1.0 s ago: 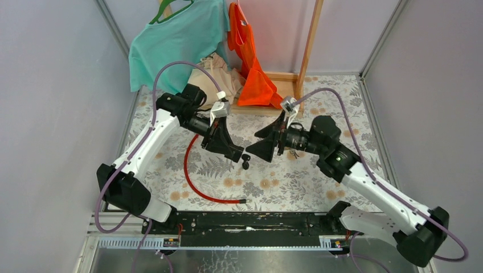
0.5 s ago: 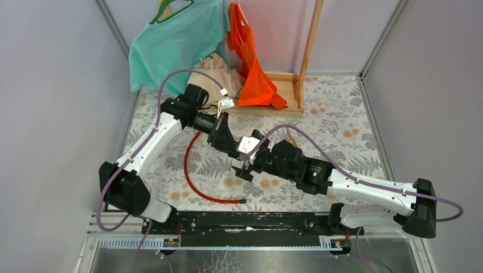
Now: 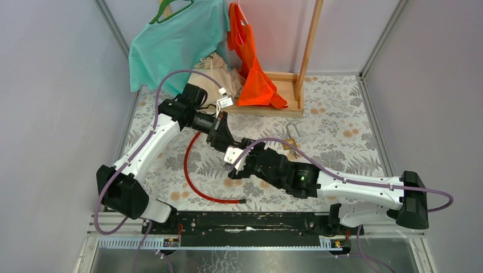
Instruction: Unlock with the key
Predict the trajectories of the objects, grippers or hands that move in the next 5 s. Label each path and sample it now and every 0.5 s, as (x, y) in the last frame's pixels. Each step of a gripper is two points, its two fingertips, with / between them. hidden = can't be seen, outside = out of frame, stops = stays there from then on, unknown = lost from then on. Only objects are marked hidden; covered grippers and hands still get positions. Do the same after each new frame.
black padlock: hidden hidden (232, 152) (235, 158) (238, 154) (249, 149) (251, 154) stops
robot's left gripper: (238, 149)/(238, 151) (235, 150)/(233, 157) (229, 156)/(228, 161) (228, 159)/(228, 160) (228, 146)/(228, 152) (212, 130)/(219, 149) (192, 117)/(206, 131) (184, 114)/(201, 125) (169, 110)/(189, 118) (139, 110)/(157, 114) (149, 106)/(171, 105)
robot's right gripper: (233, 160)/(241, 140) (235, 159)/(243, 143) (238, 162)/(246, 146) (234, 172)/(242, 157) (233, 164)/(241, 156) (245, 156)/(257, 152) (249, 163)/(260, 158) (244, 163)/(257, 158) (244, 151)/(262, 145) (272, 131)/(293, 130) (308, 130)/(329, 137)

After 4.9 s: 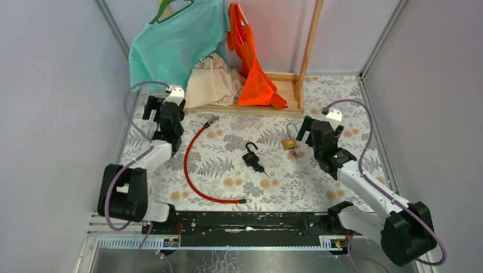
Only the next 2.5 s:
robot's left gripper: (146, 107)/(167, 108) (167, 135)/(187, 134) (174, 136)/(193, 137) (171, 127)/(190, 125) stops
robot's right gripper: (303, 130)/(324, 136) (329, 131)/(349, 142) (323, 134)/(343, 140) (320, 133)/(340, 137) stops

